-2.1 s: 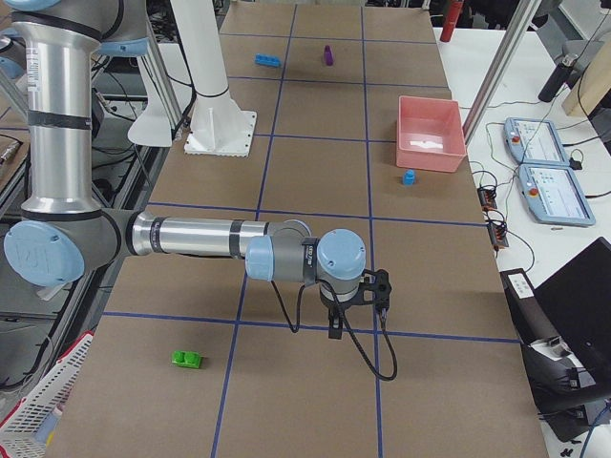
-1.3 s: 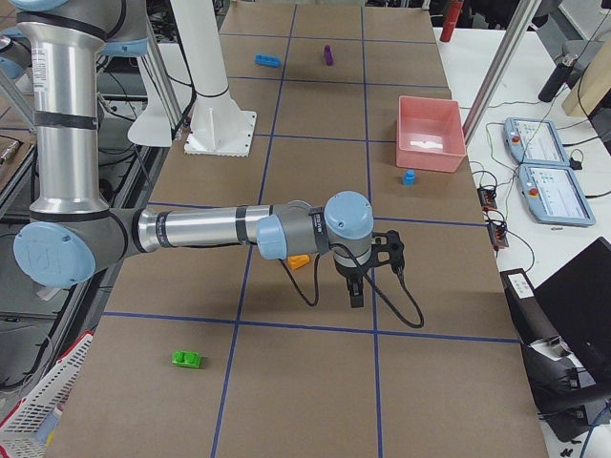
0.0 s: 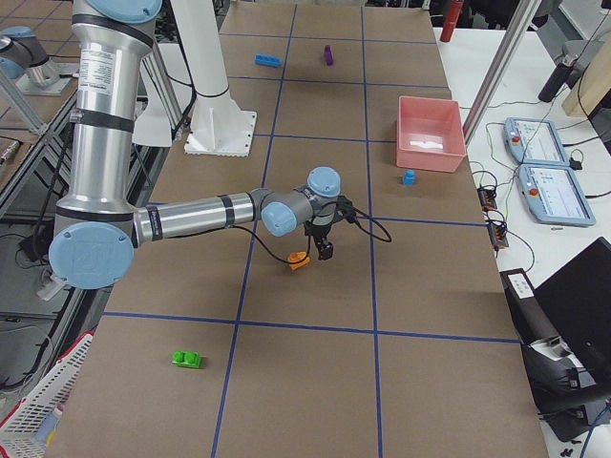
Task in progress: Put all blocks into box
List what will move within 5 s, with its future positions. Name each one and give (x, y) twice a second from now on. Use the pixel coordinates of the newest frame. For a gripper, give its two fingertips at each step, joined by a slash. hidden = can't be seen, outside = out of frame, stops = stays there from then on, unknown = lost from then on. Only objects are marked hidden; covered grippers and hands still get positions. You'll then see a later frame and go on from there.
orange block: (299, 260) (299, 260) (304, 256) (321, 241) (338, 225) (357, 199) (380, 157) (397, 125) (407, 103) (416, 94) (424, 90)
robot's left gripper: outside/(349, 3) outside/(349, 2) outside/(349, 2) (353, 1)/(347, 8) (349, 18)/(339, 24) (341, 33)/(327, 37) (333, 44)/(319, 47) (334, 46)/(321, 50) (334, 50)/(320, 54) (329, 55)/(315, 59) (326, 57)/(317, 59)
robot's right gripper: (308, 236)/(321, 258) (294, 245)/(306, 266) (289, 259)/(296, 271) (295, 258)/(299, 267) (317, 239)/(321, 249) (347, 199)/(350, 209) (372, 155)/(373, 165) (387, 120)/(388, 130) (394, 104)/(395, 113) (406, 89)/(407, 99) (414, 83)/(415, 92)

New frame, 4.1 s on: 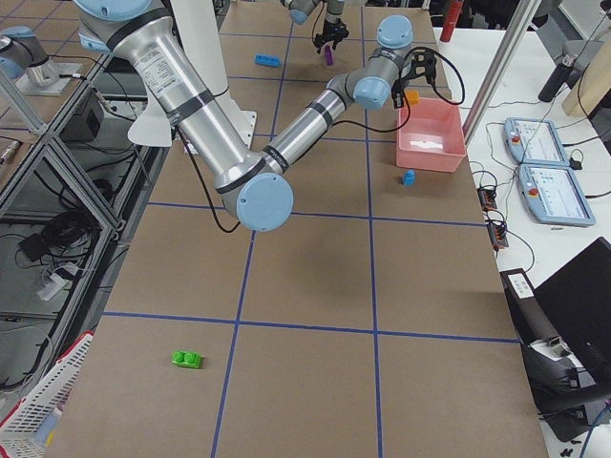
orange block: (410, 97) (418, 93) (426, 89) (433, 89) (427, 113) (422, 137) (421, 140) (421, 140) (421, 140) hidden hidden
purple block: (328, 55) (327, 56) (326, 57) (327, 56) (338, 49) (349, 41) (363, 37) (383, 38) hidden hidden (435, 94)
robot's left gripper: (332, 52)/(318, 56) (329, 56)/(315, 59) (324, 58)/(319, 59) (323, 57)/(318, 59) (332, 49)/(328, 50) (345, 42)/(342, 44) (357, 41)/(356, 42) (373, 40)/(373, 41) (405, 54)/(406, 55) (423, 87)/(424, 90) (427, 101)/(428, 104)
robot's right gripper: (397, 98)/(398, 108) (408, 86)/(410, 95) (416, 84)/(417, 92) (424, 90)/(425, 98) (425, 110)/(427, 117) (422, 112)/(425, 122) (421, 94)/(426, 110) (420, 100)/(427, 117) (420, 117)/(431, 135) (419, 136)/(432, 154) (422, 149)/(435, 167)

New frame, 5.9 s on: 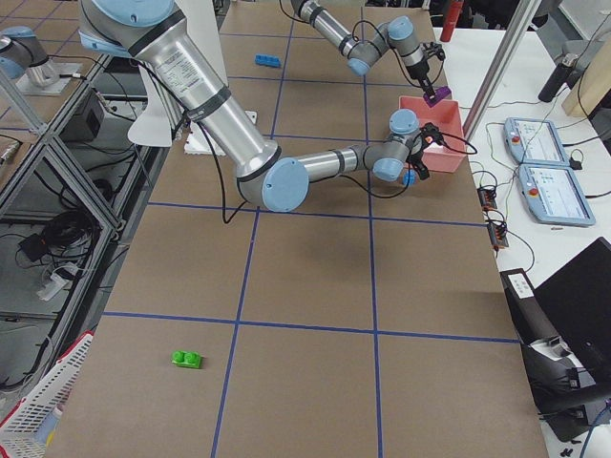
purple block: (438, 95) (433, 113) (430, 125) (430, 125) (430, 125) (430, 125) hidden hidden hidden (430, 125) (430, 125)
small blue block: (409, 177) (409, 177) (408, 177) (408, 177) (407, 177) (408, 173) (412, 164) (420, 142) (422, 132) (422, 126) (415, 134)
robot's left gripper: (431, 100)/(433, 104) (431, 95)/(437, 103) (432, 91)/(438, 100) (432, 87)/(439, 96) (427, 68)/(434, 75) (404, 39)/(409, 47) (375, 32)/(377, 40) (352, 28)/(352, 37) (336, 28)/(332, 39) (312, 33)/(306, 44) (296, 31)/(289, 41)
robot's right gripper: (410, 160)/(423, 177) (405, 162)/(418, 179) (405, 166)/(418, 183) (407, 166)/(419, 182) (409, 170)/(418, 181) (413, 169)/(418, 176) (418, 158)/(423, 165) (425, 138)/(429, 146) (432, 119)/(436, 125) (426, 122)/(430, 128) (423, 120)/(429, 130)

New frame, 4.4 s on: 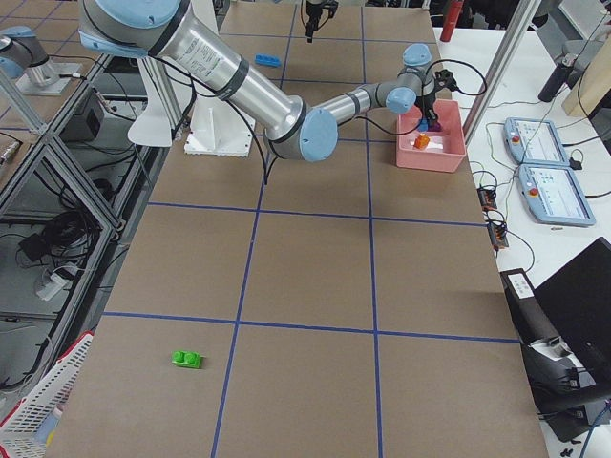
small blue block: (423, 125) (416, 133) (410, 141) (408, 143) (408, 143) (408, 143) (408, 143) hidden hidden (408, 143) (408, 143)
long blue block: (267, 60) (267, 60) (267, 60) (267, 60) (267, 60) (266, 60) (268, 58) (279, 52) (298, 52) (316, 54) (331, 57)
robot's left gripper: (315, 34)/(309, 45) (298, 30)/(291, 40) (281, 45)/(274, 54) (273, 54)/(266, 64) (271, 57)/(264, 66) (268, 62)/(266, 65) (268, 60)/(266, 63) (280, 53)/(279, 55) (300, 52)/(299, 53) (317, 57)/(316, 57) (330, 57)/(330, 56)
robot's right gripper: (427, 121)/(431, 127) (423, 122)/(428, 130) (422, 105)/(432, 120) (413, 94)/(422, 111) (411, 97)/(420, 115) (416, 105)/(424, 127) (412, 136)/(421, 160) (401, 181)/(409, 207) (365, 238)/(368, 266) (313, 296)/(310, 325) (261, 319)/(254, 349)

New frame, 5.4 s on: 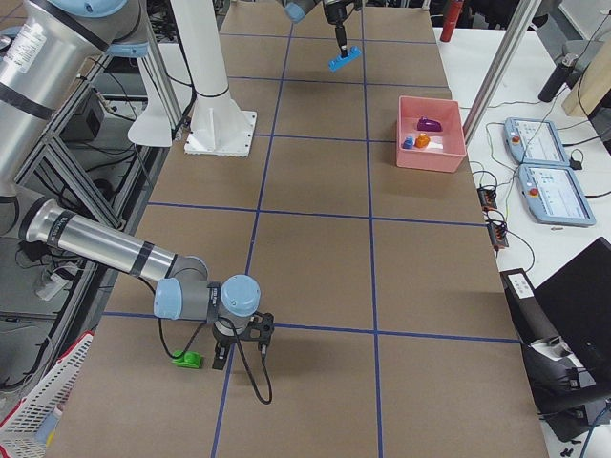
long blue block: (345, 59) (358, 64) (372, 69) (386, 74) (397, 80) (409, 85) (420, 94) (422, 110) (423, 127) stops
green block: (186, 360) (186, 360) (186, 360) (185, 358) (183, 355) (181, 352) (181, 343) (205, 332) (228, 321) (278, 295) (339, 264)
robot's left gripper: (345, 60)/(345, 60) (361, 67)/(362, 67) (371, 70)/(372, 70) (383, 73)/(385, 72) (395, 78)/(396, 77) (409, 85)/(411, 85) (418, 94)/(421, 94) (427, 104)/(430, 105) (426, 102)/(433, 105) (420, 94)/(431, 97) (390, 71)/(400, 74)
robot's right gripper: (226, 330)/(218, 361) (206, 336)/(198, 369) (195, 340)/(187, 373) (193, 340)/(185, 372) (188, 351)/(185, 366) (184, 348)/(182, 360) (183, 337)/(181, 350) (204, 327)/(201, 340) (226, 315)/(223, 328) (272, 302)/(271, 314) (339, 263)/(341, 275)

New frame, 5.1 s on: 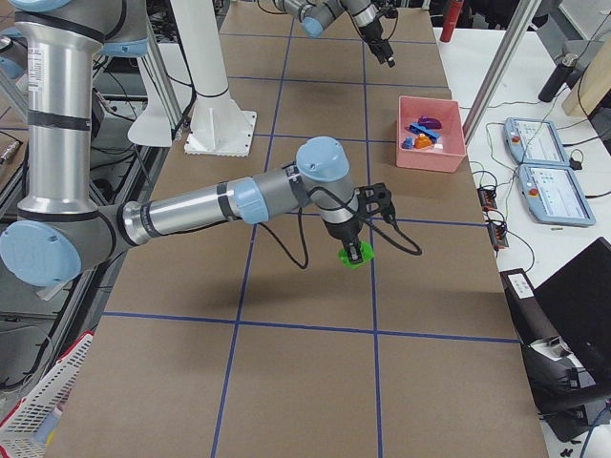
green block: (356, 255) (386, 209) (416, 163) (441, 122) (439, 117) (439, 120) (442, 131) (445, 143) (446, 148) stops
robot's left gripper: (383, 66)/(392, 69) (379, 52)/(385, 59) (377, 42)/(381, 53) (378, 29)/(380, 42) (372, 16)/(370, 30) (356, 12)/(353, 24) (349, 7)/(345, 18) outside/(342, 10) outside/(339, 5) stops
robot's right gripper: (355, 249)/(359, 261) (404, 201)/(410, 210) (440, 158)/(446, 164) (439, 120)/(442, 126) (437, 116)/(440, 121) (437, 109)/(440, 116) (435, 90)/(442, 106) (425, 97)/(433, 113) (414, 157)/(425, 178) (386, 220)/(393, 245) (361, 258)/(364, 287)

